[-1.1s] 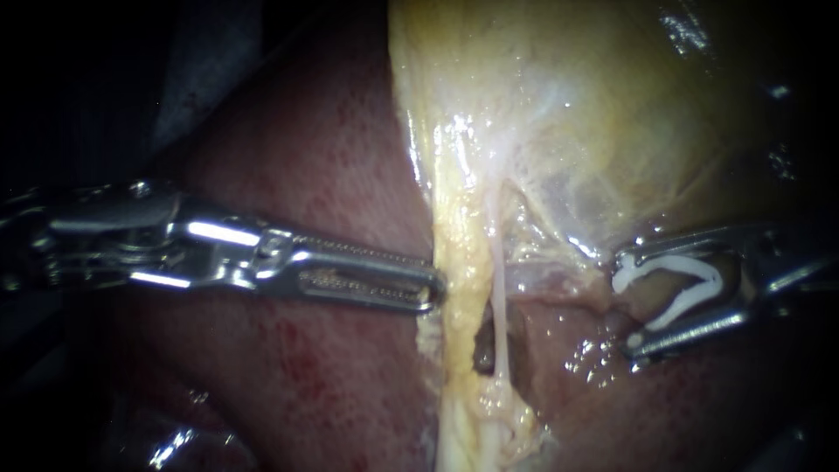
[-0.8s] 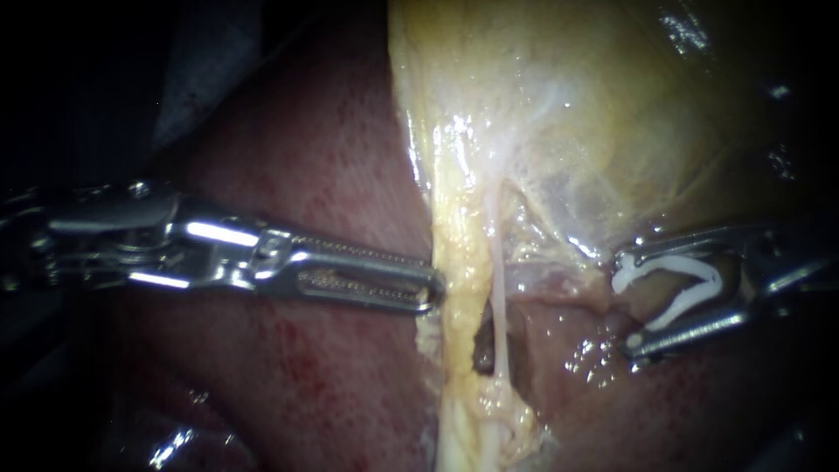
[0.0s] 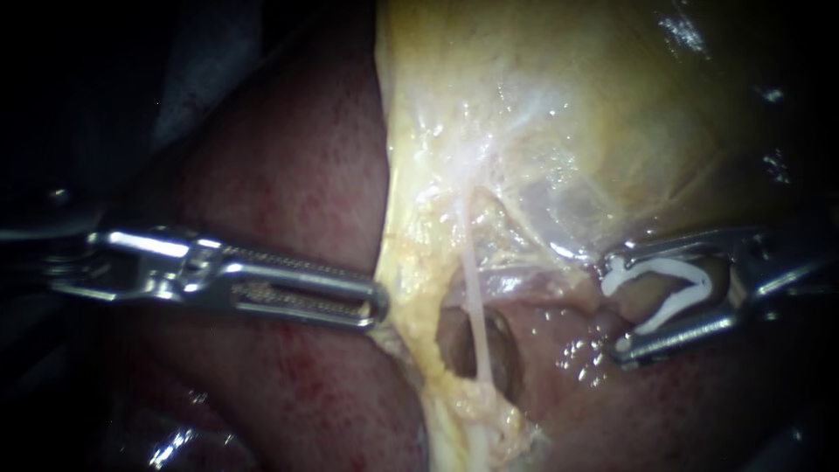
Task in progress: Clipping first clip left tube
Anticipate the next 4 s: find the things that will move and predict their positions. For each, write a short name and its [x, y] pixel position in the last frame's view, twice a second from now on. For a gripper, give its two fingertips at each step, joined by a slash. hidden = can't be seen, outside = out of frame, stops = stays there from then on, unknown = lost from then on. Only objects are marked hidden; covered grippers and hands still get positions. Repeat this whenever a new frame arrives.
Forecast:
white surgical clip: [659, 294] [642, 299] [548, 345] [493, 364] [468, 366] [451, 393] [432, 403] [422, 400] [413, 393]
right gripper: [603, 265]/[615, 359] [589, 266]/[598, 366] [502, 309]/[497, 401] [452, 332]/[443, 425] [433, 326]/[421, 421] [418, 355]/[402, 447] [394, 374]/[387, 451] [382, 383]/[379, 434] [374, 391]/[374, 410]

